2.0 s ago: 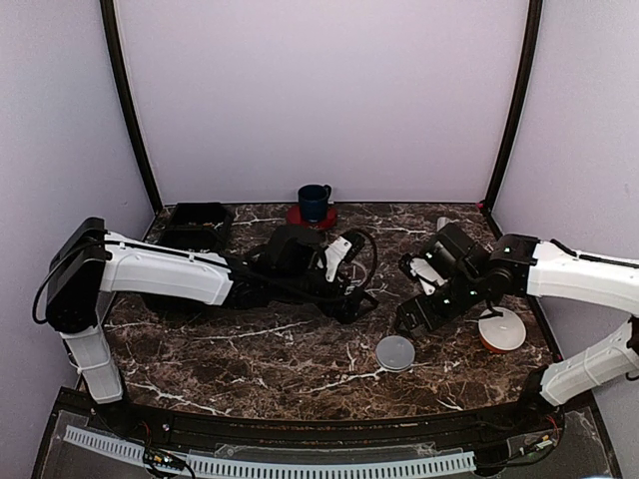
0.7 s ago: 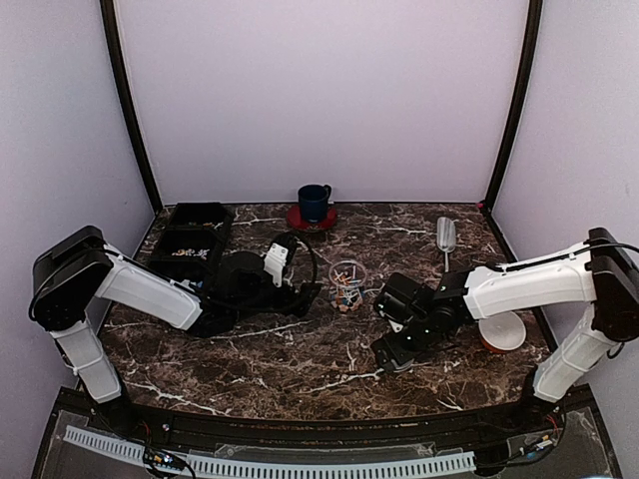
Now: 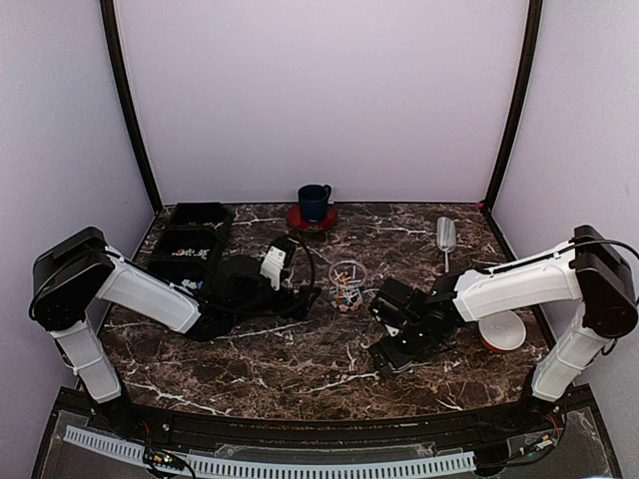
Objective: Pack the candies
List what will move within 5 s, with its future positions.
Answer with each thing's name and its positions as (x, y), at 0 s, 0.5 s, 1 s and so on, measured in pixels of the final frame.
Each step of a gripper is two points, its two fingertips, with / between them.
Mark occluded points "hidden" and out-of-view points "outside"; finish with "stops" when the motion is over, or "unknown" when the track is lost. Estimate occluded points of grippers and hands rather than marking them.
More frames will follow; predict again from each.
clear candy jar: (347, 285) (347, 285) (347, 285) (350, 285) (353, 285) (360, 295) (356, 312) (348, 332) (341, 349) stops
round silver lid: (395, 353) (395, 353) (401, 314) (407, 285) (412, 271) (409, 262) (393, 280) (374, 305) (358, 328) (343, 324) (343, 331)
robot's left gripper: (287, 273)/(319, 289) (290, 276)/(321, 293) (305, 292)/(330, 314) (329, 287)/(352, 310) (339, 282)/(362, 304) (350, 288)/(365, 311) (355, 320)/(354, 346) (350, 334)/(346, 366) (340, 336)/(337, 371) stops
robot's right gripper: (377, 366)/(411, 346) (379, 364)/(409, 346) (383, 330)/(416, 314) (399, 295)/(433, 282) (403, 286)/(437, 273) (403, 280)/(436, 266) (388, 291)/(414, 269) (372, 331)/(389, 302) (359, 349)/(373, 316) (342, 345)/(357, 312) (341, 353)/(354, 319)

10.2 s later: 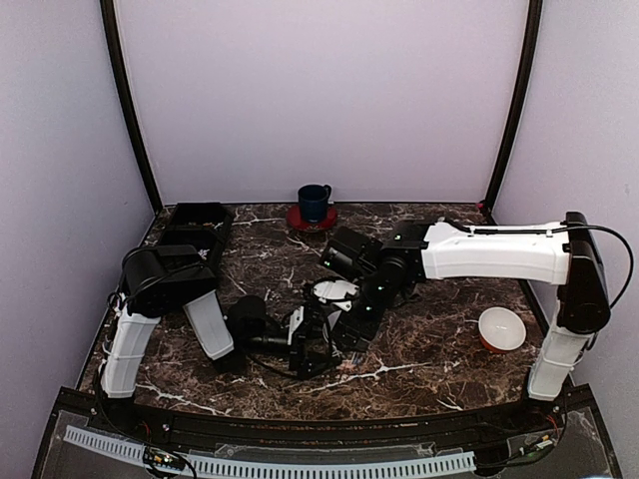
clear candy jar: (346, 347) (347, 342) (349, 335) (349, 334) (349, 334) (349, 334) (349, 335) (347, 340) (345, 351) stops
robot's left gripper: (337, 331)/(339, 359) (336, 327)/(343, 354) (336, 322)/(347, 349) (336, 321)/(347, 348) (336, 321)/(347, 348) (337, 323)/(347, 350) (337, 324)/(346, 351) (338, 328)/(344, 356) (343, 340)/(338, 368) (345, 344)/(338, 372) (345, 344)/(338, 372)
robot's right gripper: (341, 349)/(357, 316) (338, 341)/(361, 313) (336, 334)/(366, 307) (335, 335)/(367, 307) (341, 342)/(372, 314) (361, 334)/(392, 307) (356, 306)/(389, 285) (357, 307)/(384, 281) (368, 351)/(365, 309) (351, 359)/(338, 319) (348, 362)/(336, 325)

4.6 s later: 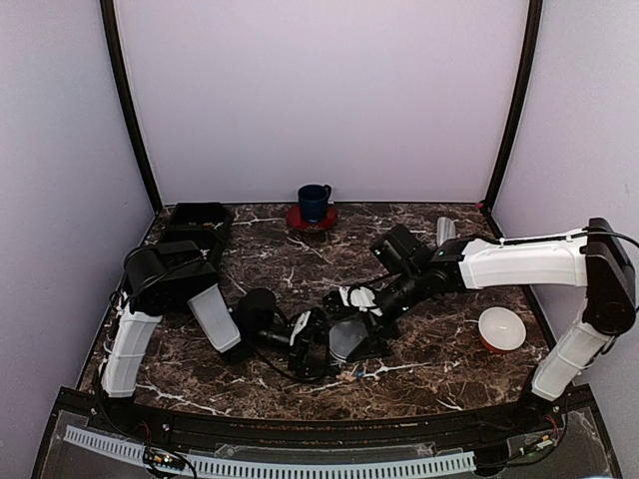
clear candy jar: (346, 355) (346, 355) (346, 355) (345, 346) (342, 331) (340, 326) (339, 326) (338, 331) (338, 327) (337, 319) (337, 317)
round silver lid: (348, 339) (348, 339) (349, 338) (347, 326) (345, 313) (342, 308) (339, 308) (339, 313) (339, 308) (335, 300) (335, 299)
robot's left gripper: (345, 344)/(338, 373) (345, 344)/(338, 372) (342, 340)/(336, 368) (338, 332)/(337, 359) (332, 320)/(342, 346) (328, 314)/(340, 339) (330, 319)/(339, 347) (329, 320)/(337, 347) (327, 316)/(338, 341) (320, 309)/(335, 332) (319, 308)/(334, 331)
robot's right gripper: (349, 361)/(335, 320) (347, 361)/(336, 326) (348, 358)/(342, 322) (339, 345)/(344, 312) (330, 324)/(351, 298) (327, 318)/(353, 293) (324, 320)/(347, 293) (324, 322)/(346, 295) (323, 315)/(349, 293) (323, 316)/(355, 293) (326, 322)/(356, 298)

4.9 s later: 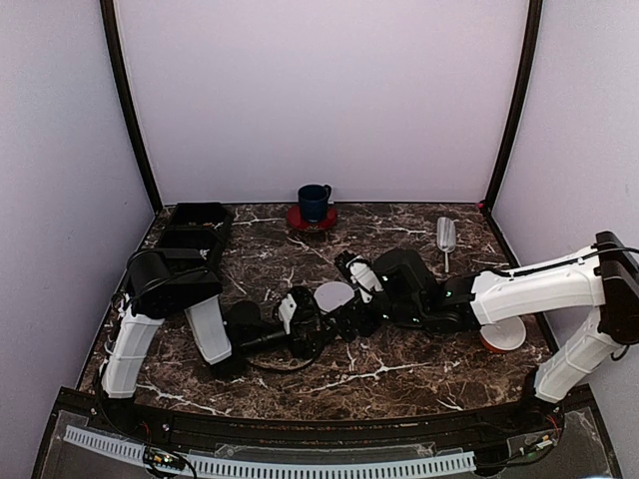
round silver lid: (334, 297) (336, 302) stops
robot's right gripper: (324, 319)/(355, 295) (340, 316)/(369, 290) (342, 270)/(356, 265) (341, 289)/(349, 288) (351, 295)/(352, 294) (357, 303)/(358, 303) (365, 328)/(365, 328) (353, 276)/(355, 275) (353, 309)/(353, 309) (338, 286)/(339, 285) (320, 307)/(320, 306)

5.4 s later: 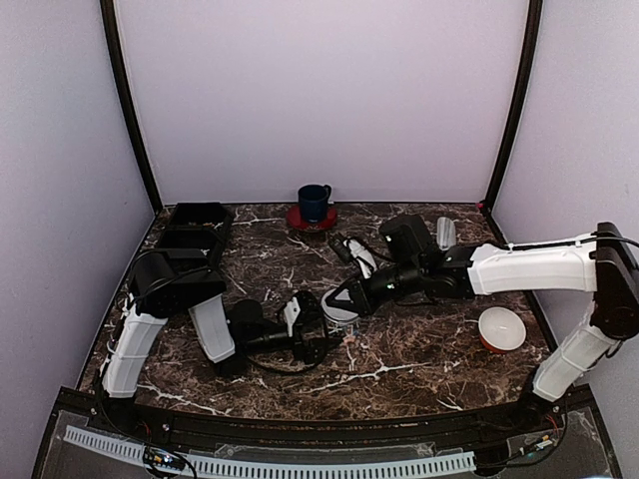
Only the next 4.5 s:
clear candy jar: (340, 321) (340, 319) (342, 317) (343, 314) (342, 315) (342, 316) (343, 317) (345, 319) (349, 324) (350, 332)
round silver lid: (340, 304) (340, 301) (342, 299) (344, 296) (343, 297) (342, 298) (343, 299) (346, 302) (351, 308) (352, 318)
robot's left gripper: (327, 312)/(339, 340) (325, 310)/(338, 337) (325, 309)/(339, 340) (330, 305)/(344, 335) (330, 305)/(343, 336) (331, 306)/(343, 335) (331, 307)/(342, 336) (333, 305)/(344, 337) (344, 313)/(349, 342) (349, 322)/(348, 352)
robot's right gripper: (327, 303)/(328, 302) (324, 333)/(324, 333) (324, 298)/(332, 290) (336, 267)/(342, 259) (317, 297)/(317, 297) (330, 291)/(330, 291) (332, 310)/(332, 310) (340, 284)/(354, 263) (360, 317)/(365, 278) (359, 333)/(357, 294)

